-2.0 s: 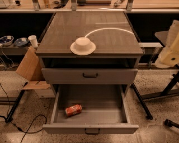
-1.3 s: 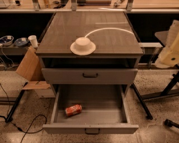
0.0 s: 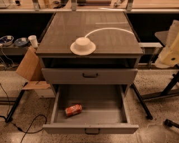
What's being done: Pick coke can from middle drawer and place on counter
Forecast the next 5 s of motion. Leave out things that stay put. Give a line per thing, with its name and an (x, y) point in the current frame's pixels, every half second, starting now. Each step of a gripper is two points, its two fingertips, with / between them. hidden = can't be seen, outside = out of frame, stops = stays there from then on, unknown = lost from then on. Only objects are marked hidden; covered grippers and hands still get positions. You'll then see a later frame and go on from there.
robot gripper with yellow fingers: (159, 65)/(172, 0) (155, 67)/(165, 0) (141, 73)/(145, 2) (110, 87)/(109, 36) (99, 94)/(97, 54) (100, 97)/(98, 60) (101, 100)/(98, 64) (92, 101)/(88, 66) (82, 103)/(77, 72) (75, 106)/(70, 80) (73, 111)/(68, 87)

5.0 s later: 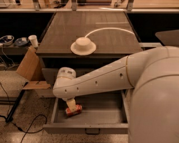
robot gripper with yellow fingers: (73, 111)/(68, 87) (74, 112)/(68, 90) (76, 112)/(69, 90) (79, 112)/(70, 93) (79, 113)/(70, 95) (80, 114)/(70, 96) (79, 115)/(70, 98) (78, 116)/(69, 100) (77, 115)/(71, 103) (77, 114)/(73, 106) (78, 114)/(74, 106)

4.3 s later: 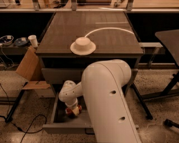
red coke can: (74, 110) (75, 110) (76, 110) (77, 110) (87, 106) (96, 99) (106, 92) (113, 87) (113, 80) (114, 70) (117, 59)
robot gripper with yellow fingers: (77, 114)/(72, 106) (78, 114)/(73, 106) (79, 113)/(75, 106) (80, 113)/(76, 106) (90, 109)/(86, 102) (99, 102)/(96, 94) (110, 95)/(106, 86) (118, 90)/(113, 80) (118, 84)/(113, 74) (119, 75)/(114, 63) (122, 64)/(116, 52)

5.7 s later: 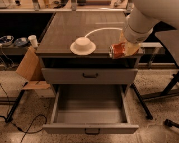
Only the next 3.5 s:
red coke can: (124, 50) (120, 44) (114, 38) (110, 35) (110, 36) (111, 39) stops
robot gripper with yellow fingers: (129, 54)/(123, 42) (125, 48)/(119, 37) (118, 42)/(113, 31) (114, 39)/(110, 29) (114, 41)/(111, 30) (115, 43)/(111, 33) stops

